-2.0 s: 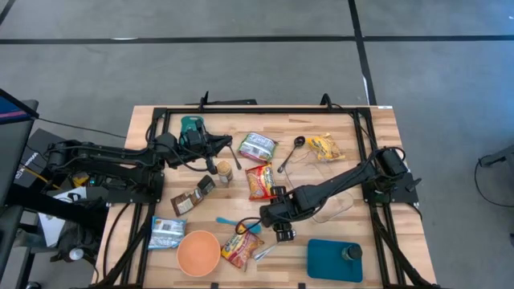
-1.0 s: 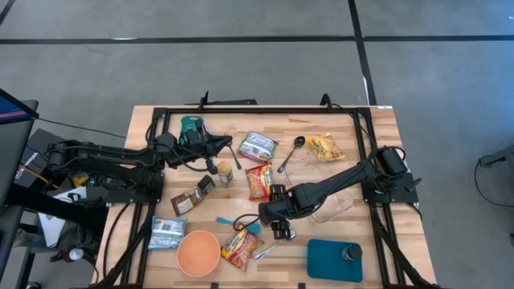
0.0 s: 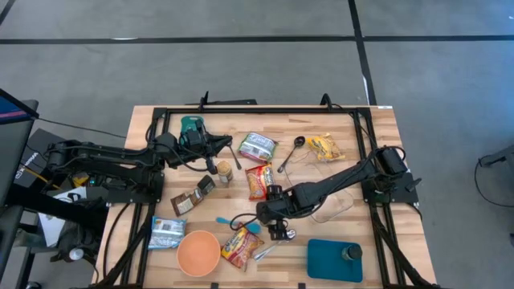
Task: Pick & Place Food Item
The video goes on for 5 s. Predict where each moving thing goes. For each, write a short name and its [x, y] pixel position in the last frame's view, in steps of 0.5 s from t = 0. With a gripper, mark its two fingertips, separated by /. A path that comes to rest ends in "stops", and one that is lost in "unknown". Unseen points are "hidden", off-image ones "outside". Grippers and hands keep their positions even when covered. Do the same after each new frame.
spice jar with yellow lid: hidden hidden hidden hidden hidden hidden hidden hidden hidden [275, 215] [287, 220]
robot's right gripper: [267, 226]/[265, 208] [265, 227]/[264, 209] [266, 227]/[264, 209] [266, 226]/[264, 210] [266, 224]/[265, 211] [266, 224]/[265, 211] [266, 224]/[265, 211] [266, 224]/[265, 211] [267, 222]/[266, 209] [277, 219]/[275, 206] [292, 225]/[289, 211]

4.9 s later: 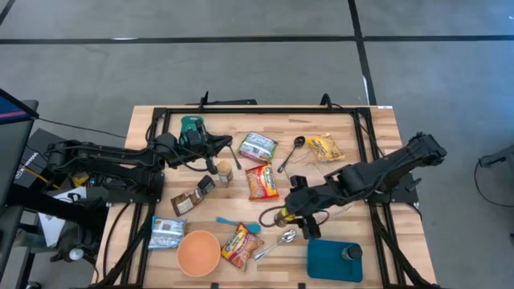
spice jar with yellow lid: [284, 217] [302, 234] [317, 247] [327, 254] [332, 257] [327, 256] [322, 255] [319, 254] stops
robot's right gripper: [289, 223]/[285, 208] [306, 239]/[301, 225] [324, 255]/[319, 240] [333, 261]/[328, 246] [335, 268]/[331, 252] [330, 265]/[327, 250] [321, 262]/[318, 248] stops

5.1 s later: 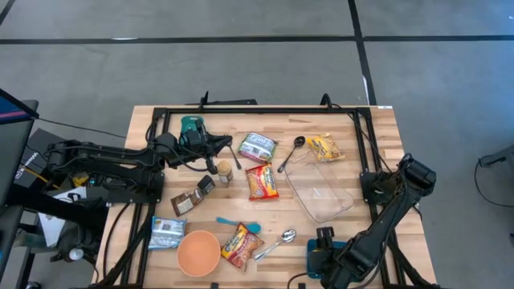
robot's right gripper: [318, 265]/[315, 250] [318, 265]/[315, 250] [319, 263]/[316, 248] [319, 263]/[316, 247] [319, 263]/[317, 247] [320, 262]/[318, 245] [321, 265]/[318, 242] [320, 261]/[317, 237] [314, 259]/[312, 234] [300, 253]/[301, 229] [285, 242]/[289, 219]

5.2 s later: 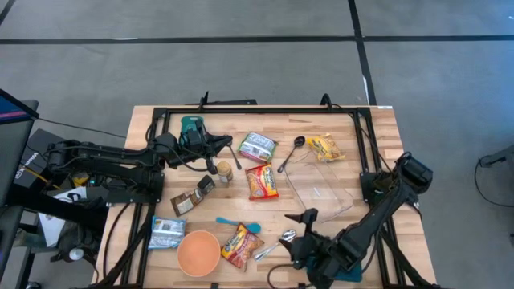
robot's left gripper: [233, 137]/[233, 137] [233, 137]/[233, 137] [233, 137]/[233, 137] [233, 137]/[233, 137] [233, 137]/[233, 137] [233, 137]/[233, 137] [233, 137]/[233, 137] [232, 136]/[232, 136] [229, 139]/[229, 139] [213, 151]/[213, 151] [202, 167]/[202, 167]
robot's right gripper: [279, 238]/[284, 215] [271, 226]/[276, 205] [270, 215]/[272, 203] [276, 189]/[276, 188] [283, 173]/[283, 173] [295, 172]/[295, 172] [296, 173]/[296, 173] [295, 162]/[295, 162] [296, 155]/[296, 155] stops

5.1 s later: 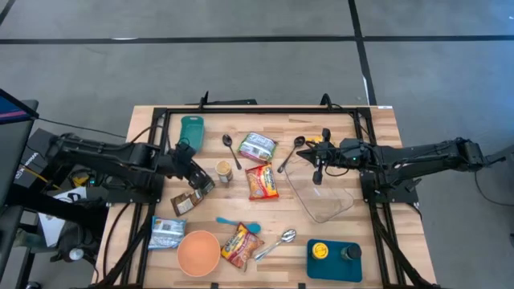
robot's left gripper: [200, 169]/[200, 169] [201, 176]/[201, 176] [203, 180]/[203, 180] [202, 183]/[202, 183] [197, 185]/[203, 190] [195, 187]/[204, 194] [191, 192]/[199, 197] [193, 191]/[201, 196] [197, 189]/[205, 194] [200, 186]/[207, 192] [204, 184]/[211, 190]

